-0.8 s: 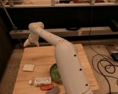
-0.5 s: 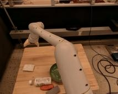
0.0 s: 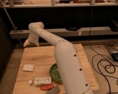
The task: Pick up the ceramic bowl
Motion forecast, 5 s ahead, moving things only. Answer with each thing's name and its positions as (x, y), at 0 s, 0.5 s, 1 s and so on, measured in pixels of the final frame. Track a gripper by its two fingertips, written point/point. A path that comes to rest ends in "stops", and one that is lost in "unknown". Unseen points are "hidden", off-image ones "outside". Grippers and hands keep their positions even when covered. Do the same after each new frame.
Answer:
robot's right gripper: (37, 46)/(24, 46) (37, 46)/(24, 46) (38, 47)/(26, 47) (40, 48)/(28, 48) (43, 49)/(31, 48) (48, 51)/(36, 50) (52, 55)/(41, 54) (57, 60)/(46, 58) (61, 65)/(50, 63) (64, 68)/(53, 65) (67, 69)/(57, 66)

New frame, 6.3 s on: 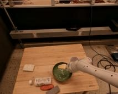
green ceramic bowl: (62, 72) (62, 72) (62, 72) (62, 72) (62, 72) (62, 72) (62, 72) (62, 72) (62, 72) (61, 71) (59, 71)
robot's right gripper: (69, 70)/(58, 67) (69, 67)/(58, 64) (72, 64)/(61, 60) (73, 69)/(62, 65) (74, 71)/(63, 66) (74, 72)/(63, 67) (74, 73)/(63, 68) (73, 74)/(62, 69) (73, 75)/(62, 70) (70, 75)/(63, 72) (69, 74)/(64, 72)

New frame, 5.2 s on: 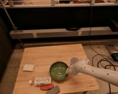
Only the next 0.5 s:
robot's right gripper: (68, 74)/(64, 72) (66, 72)/(65, 72)

